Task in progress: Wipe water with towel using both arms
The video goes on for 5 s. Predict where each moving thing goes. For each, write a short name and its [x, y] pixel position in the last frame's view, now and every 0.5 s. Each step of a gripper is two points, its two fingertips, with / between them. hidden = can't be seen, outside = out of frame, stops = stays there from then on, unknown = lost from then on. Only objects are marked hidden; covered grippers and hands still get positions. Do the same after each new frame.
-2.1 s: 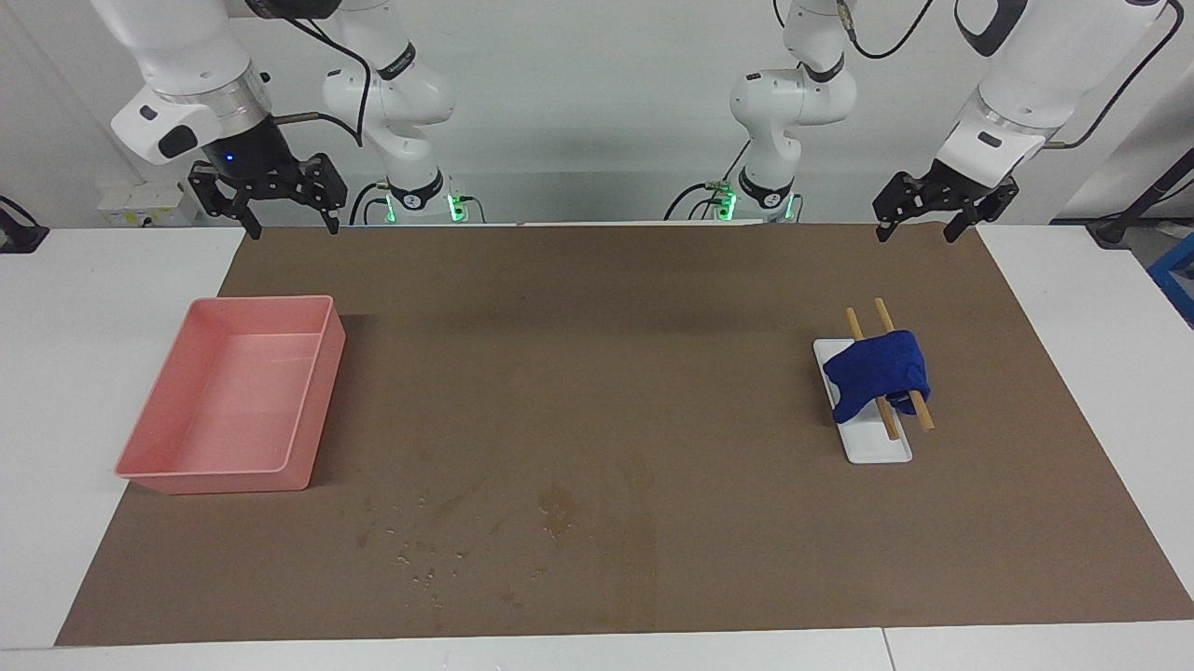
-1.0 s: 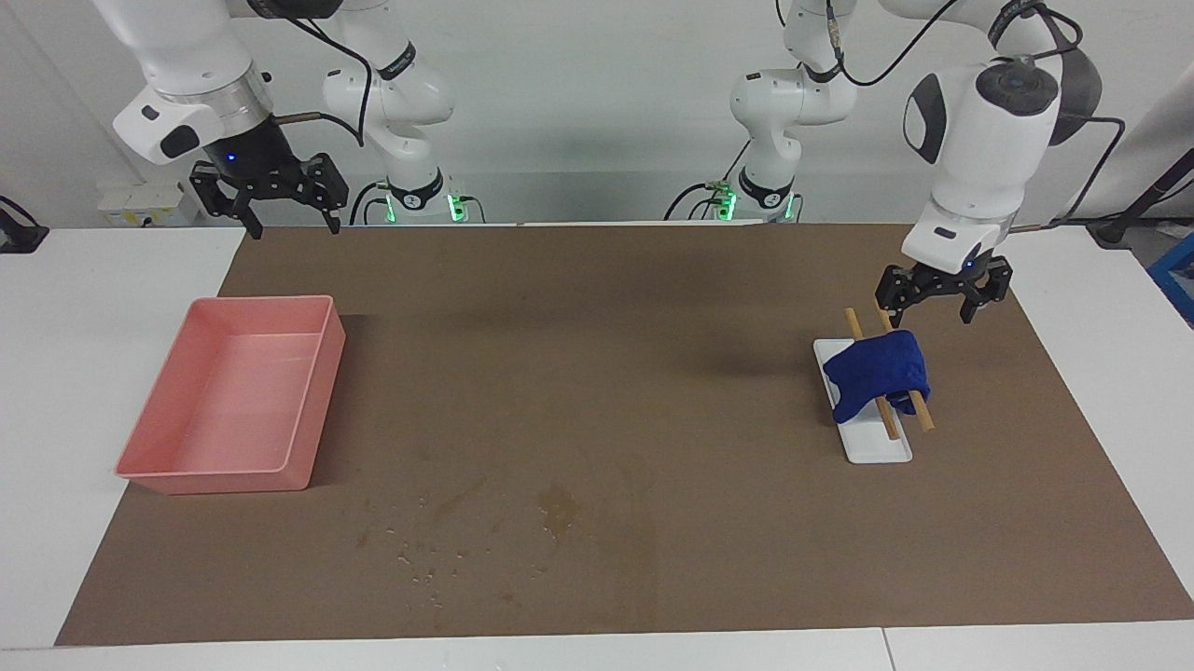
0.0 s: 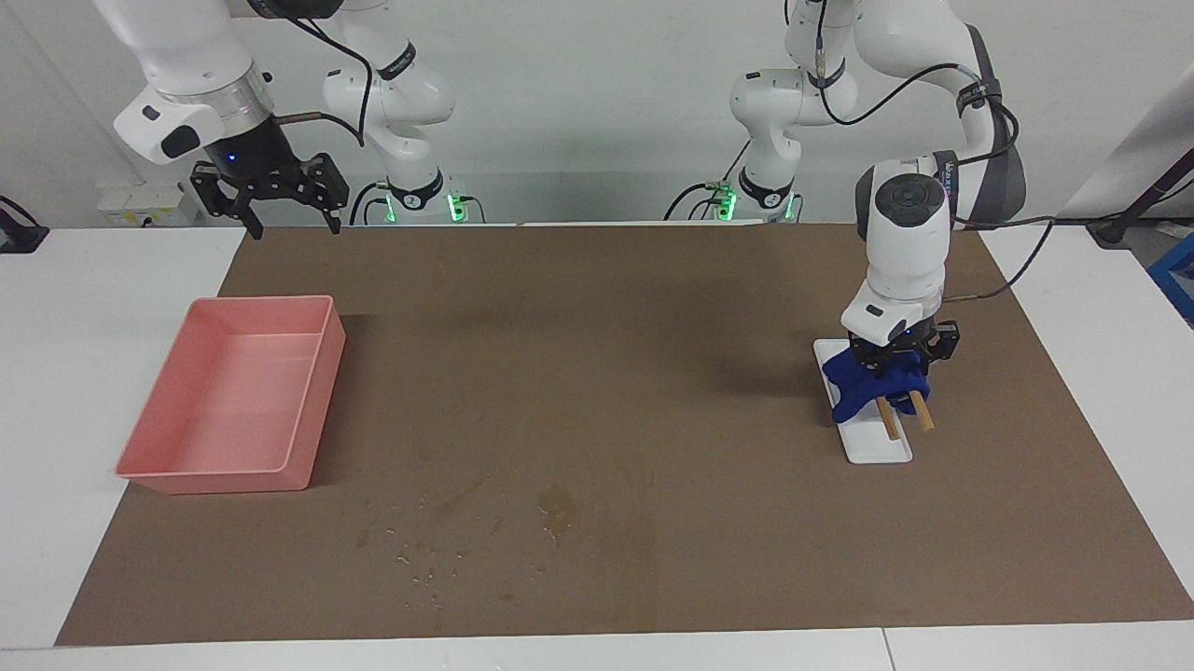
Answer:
blue towel: [877, 375] [876, 376] [871, 368] [801, 346] [666, 345] [606, 333] [560, 310] [558, 298] [556, 306] [553, 313] [535, 361]
robot's left gripper: [880, 375]/[927, 370] [906, 372]/[914, 372] [905, 355]/[911, 354] [826, 329]/[829, 327] [700, 326]/[700, 322] [640, 313]/[638, 308] [583, 283]/[582, 279] [580, 272]/[579, 268] [570, 283]/[568, 279] [579, 294]/[572, 275] [644, 322]/[659, 299]
robot's right gripper: [262, 233]/[334, 228] [262, 233]/[334, 228] [263, 233]/[335, 228] [294, 233]/[363, 223] [412, 244]/[461, 241] [521, 259]/[547, 270] [550, 294]/[562, 312] [560, 309]/[573, 329] [569, 322]/[572, 327] [567, 327]/[571, 329] [542, 377]/[549, 378]

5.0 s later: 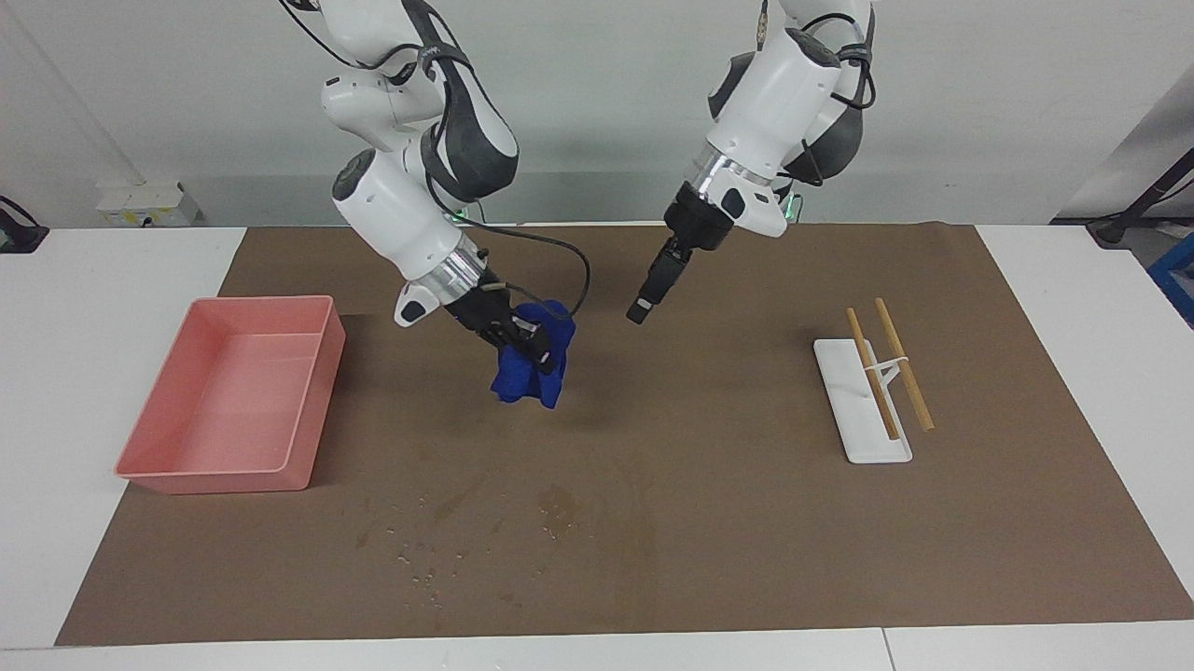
blue towel: [534, 354] [547, 431] [550, 485] [561, 530] [562, 548] [539, 558] [498, 559] [456, 546] [438, 498] [489, 450] [509, 456]
robot's left gripper: [635, 320]/[646, 295] [741, 322]/[796, 314] [862, 266]/[924, 266] [880, 257]/[942, 258] stops
robot's right gripper: [544, 369]/[550, 370] [556, 446]/[564, 446] [555, 505]/[563, 504] [568, 548]/[577, 547] [570, 568]/[579, 566] [541, 576]/[550, 574] [491, 583]/[501, 579] [446, 559]/[456, 555] [433, 505]/[443, 501] [504, 451]/[513, 450] [521, 461]/[530, 459]

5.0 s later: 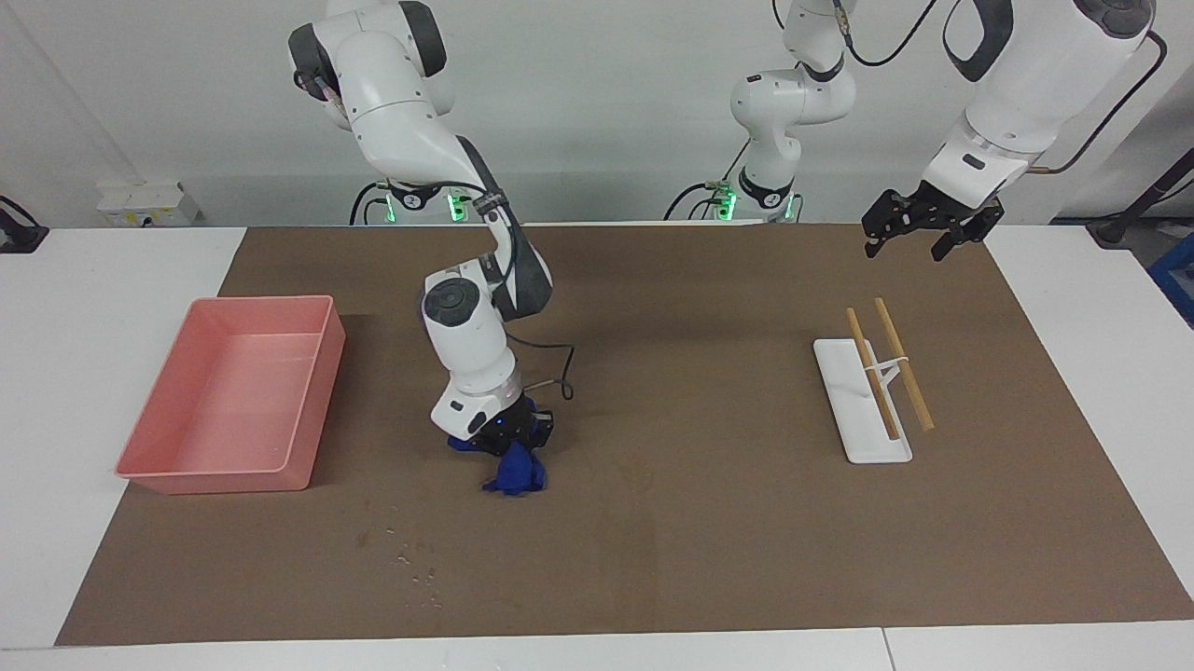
blue towel: [509, 457] [447, 446] [341, 373] [219, 350] [261, 368] [278, 393] stops
robot's right gripper: [519, 464]/[528, 462] [453, 464]/[463, 461] [343, 352]/[354, 347] [218, 351]/[229, 345] [235, 364]/[260, 352] [182, 281]/[253, 257] [223, 223]/[299, 206] [268, 251]/[342, 234] [282, 254]/[353, 237] [280, 248]/[350, 233] [262, 247]/[333, 233]

